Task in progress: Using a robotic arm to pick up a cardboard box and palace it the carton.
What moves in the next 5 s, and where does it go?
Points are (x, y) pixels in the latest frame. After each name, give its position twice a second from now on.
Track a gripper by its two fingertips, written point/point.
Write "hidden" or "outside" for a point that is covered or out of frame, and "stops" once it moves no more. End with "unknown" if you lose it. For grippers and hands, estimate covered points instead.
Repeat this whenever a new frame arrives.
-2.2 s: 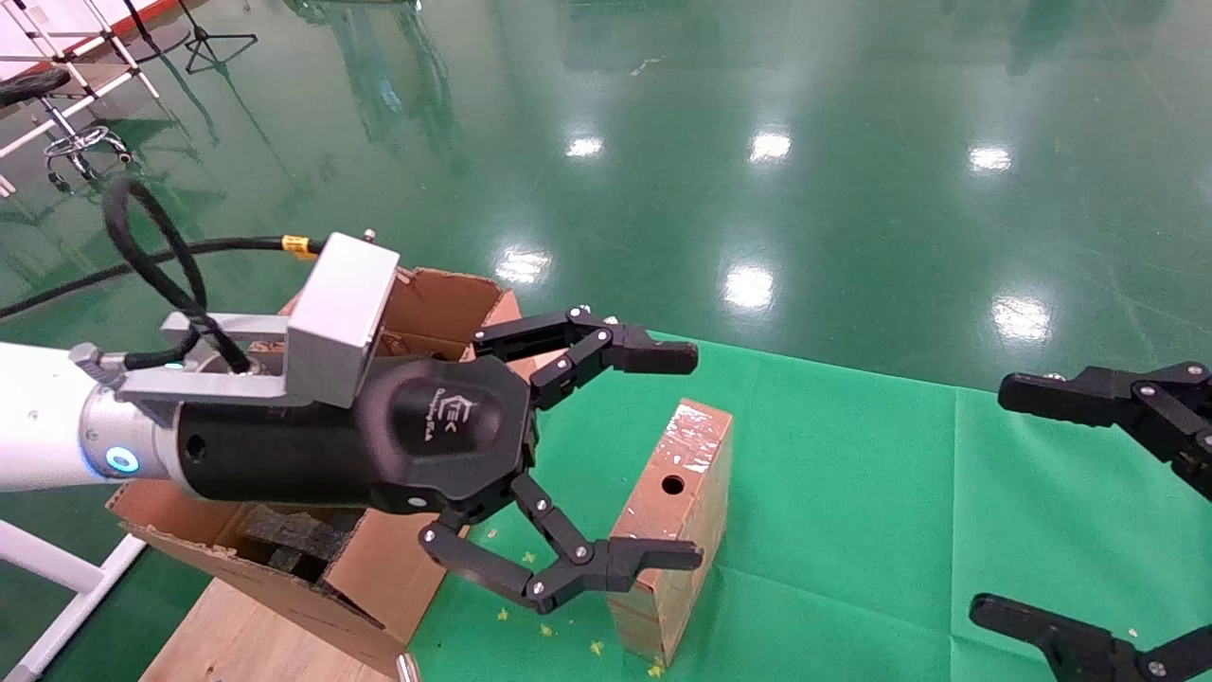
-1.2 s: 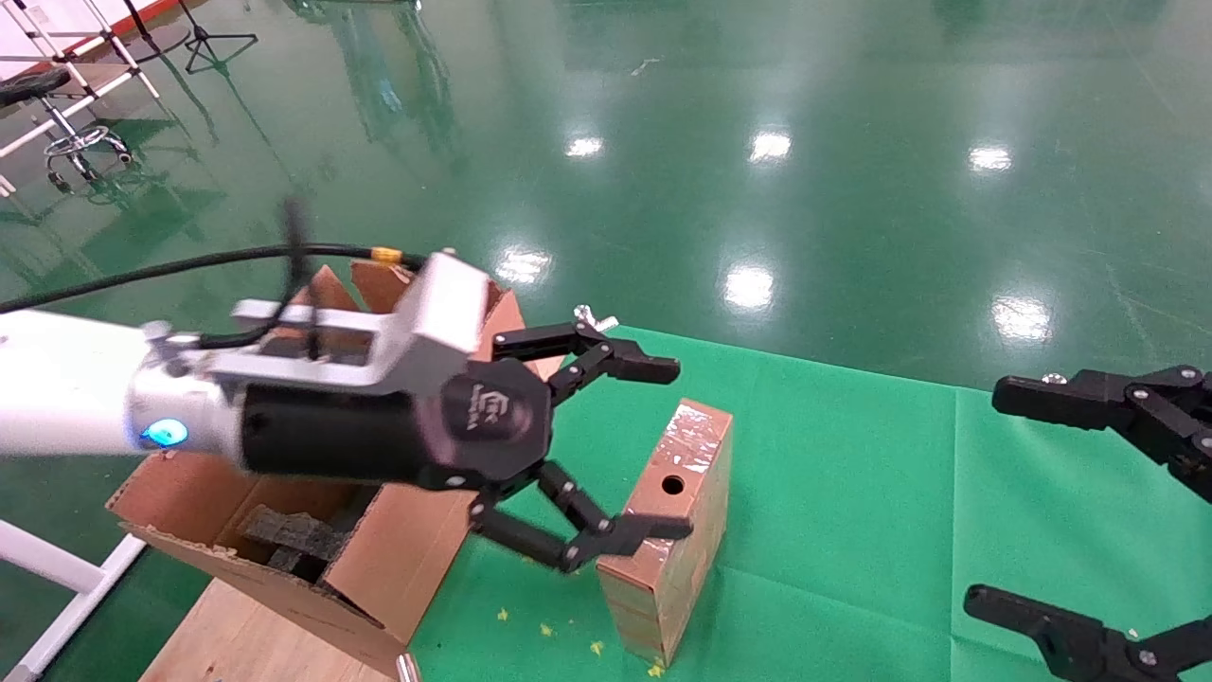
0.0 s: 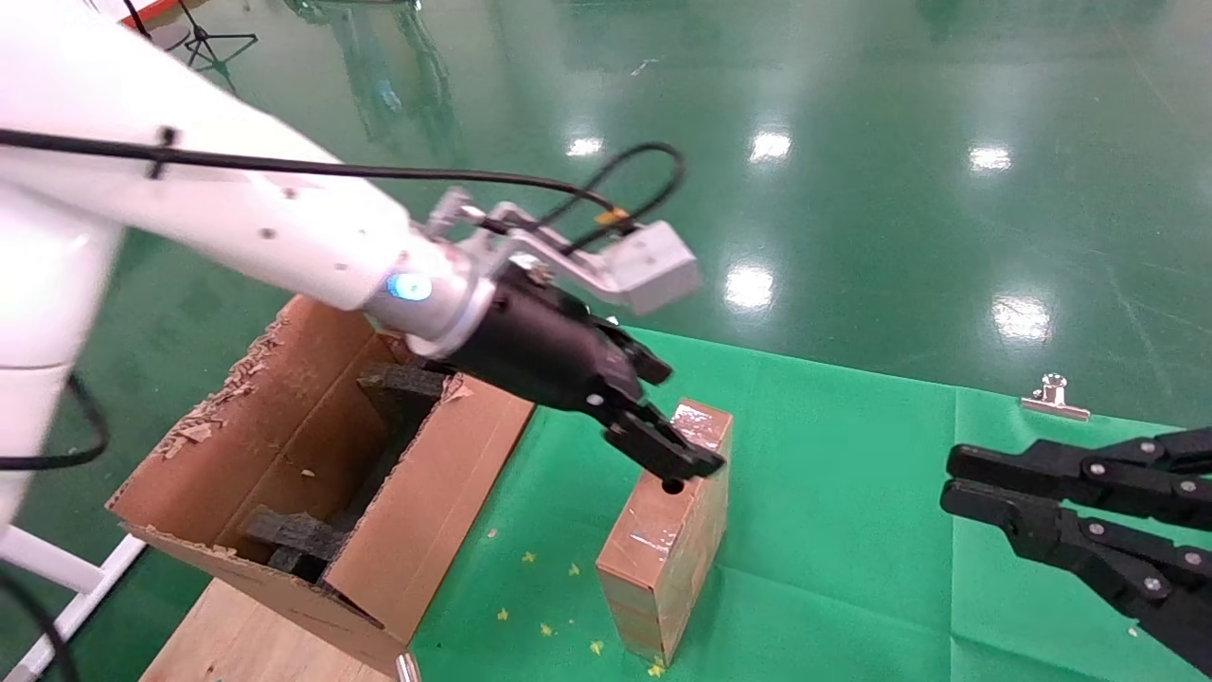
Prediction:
small brown cardboard box: (669, 530) (669, 530) (664, 530) (660, 529) (635, 484) (568, 350) (501, 216) (329, 286) (269, 389) (273, 425) (282, 440)
robot's left gripper: (743, 495)/(706, 407) (740, 532)/(694, 450) (728, 582)/(679, 499) (711, 579)/(663, 498) (714, 578)/(670, 504) (706, 541)/(677, 493) (587, 290)/(569, 270) (341, 276)/(323, 261) (284, 372)/(266, 362) (284, 415)/(268, 406) (300, 451)/(285, 442)

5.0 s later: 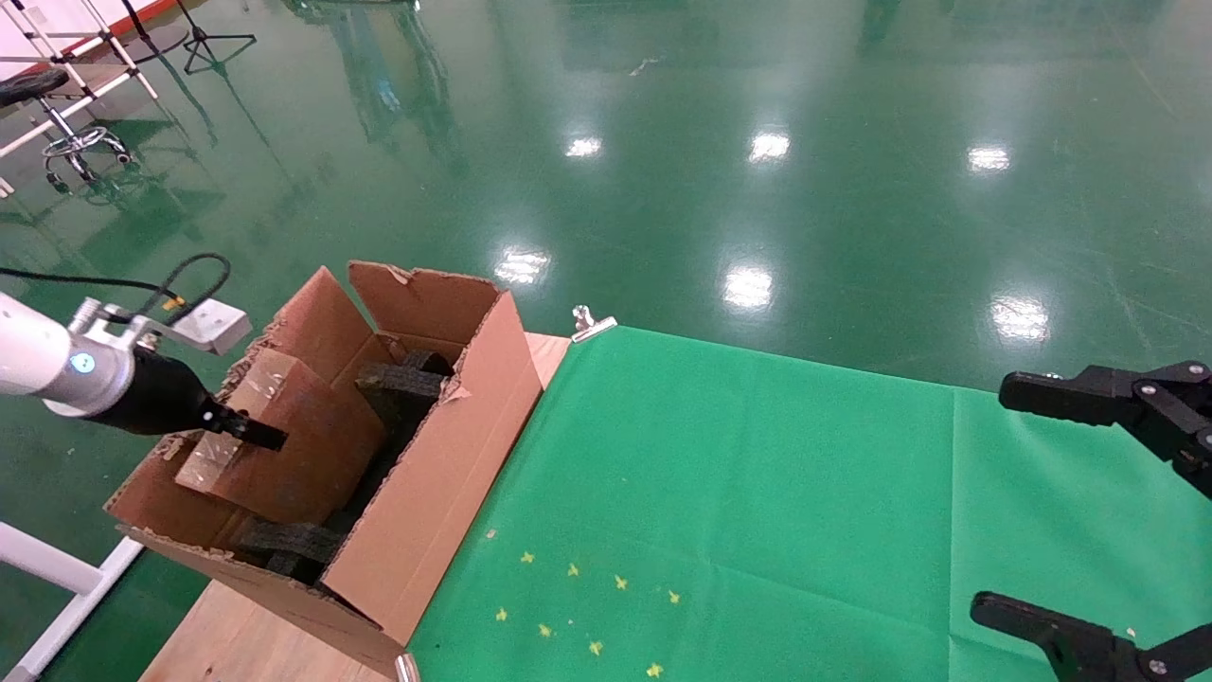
small brown cardboard box: (282, 441) (312, 459) (342, 478) (351, 485) (352, 483) (352, 483) (352, 483) (352, 483) hidden (352, 483) (352, 483)
robot's left gripper: (300, 452)/(286, 444) (300, 464)/(285, 455) (303, 465)/(279, 451) (337, 399)/(299, 372) (362, 364)/(322, 322) (479, 370)/(447, 319) (595, 401)/(572, 329) (679, 464)/(664, 356) (743, 600)/(740, 417) (758, 680)/(761, 451) (754, 657)/(756, 441)

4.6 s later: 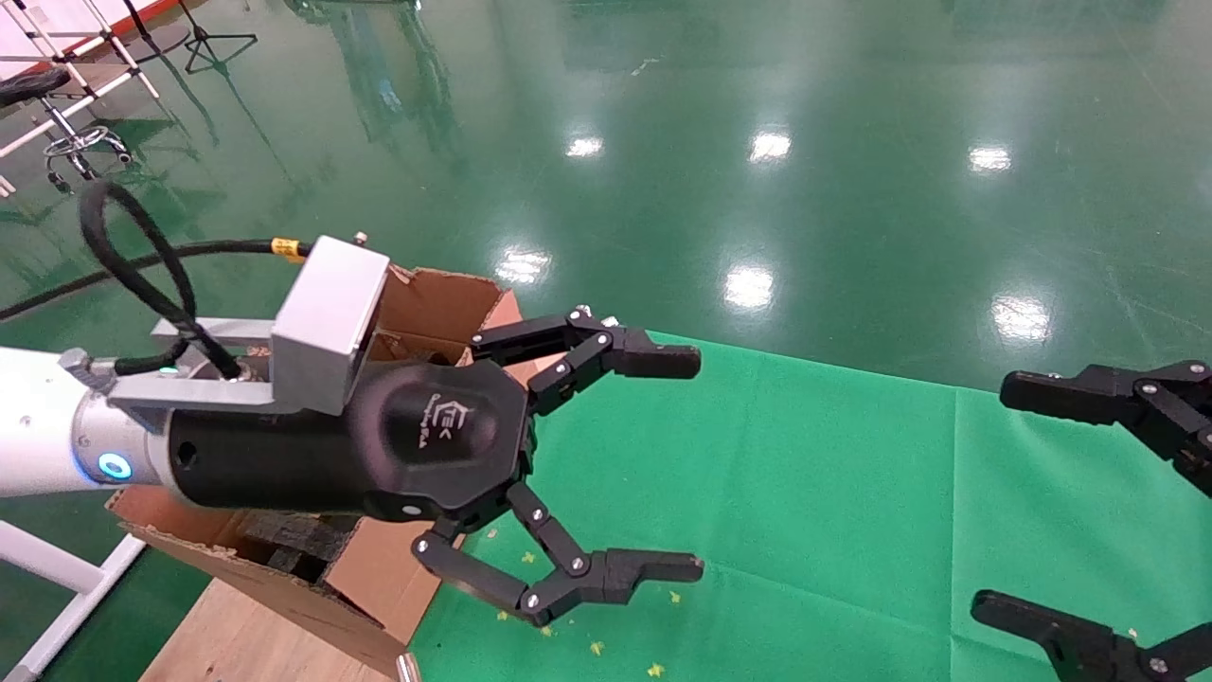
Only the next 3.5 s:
robot's left gripper: (756, 673)/(759, 448) (754, 654)/(755, 440) stops

